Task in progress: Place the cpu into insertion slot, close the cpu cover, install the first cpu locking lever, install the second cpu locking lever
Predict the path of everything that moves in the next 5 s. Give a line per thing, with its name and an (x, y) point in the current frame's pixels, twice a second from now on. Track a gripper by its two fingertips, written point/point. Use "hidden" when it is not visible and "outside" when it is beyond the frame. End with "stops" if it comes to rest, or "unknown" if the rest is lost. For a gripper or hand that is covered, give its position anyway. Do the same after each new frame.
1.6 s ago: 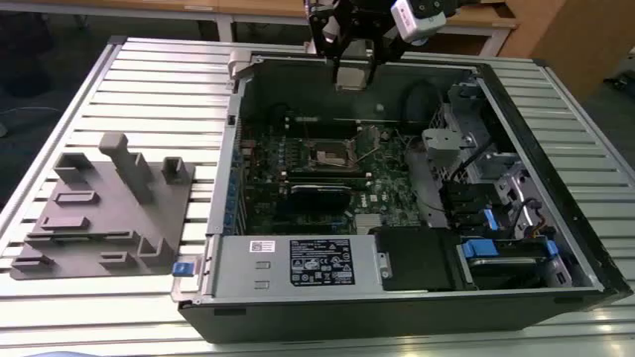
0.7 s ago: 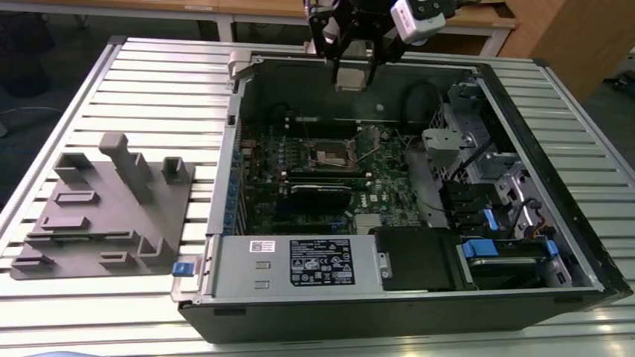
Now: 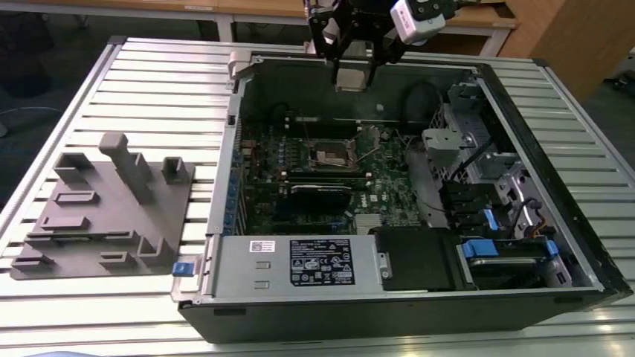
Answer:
square metal cpu: (350, 79) (350, 81) (349, 82) (349, 83) (349, 83) (349, 84) (349, 85) (348, 86) (348, 88) stops
gripper: (366, 81)/(336, 79) (366, 82)/(336, 80) (365, 84)/(336, 82) (365, 85)/(335, 83) (365, 85)/(335, 83) (365, 86)/(335, 84) (365, 86)/(335, 84) (364, 88)/(335, 86) (364, 89)/(335, 87) stops

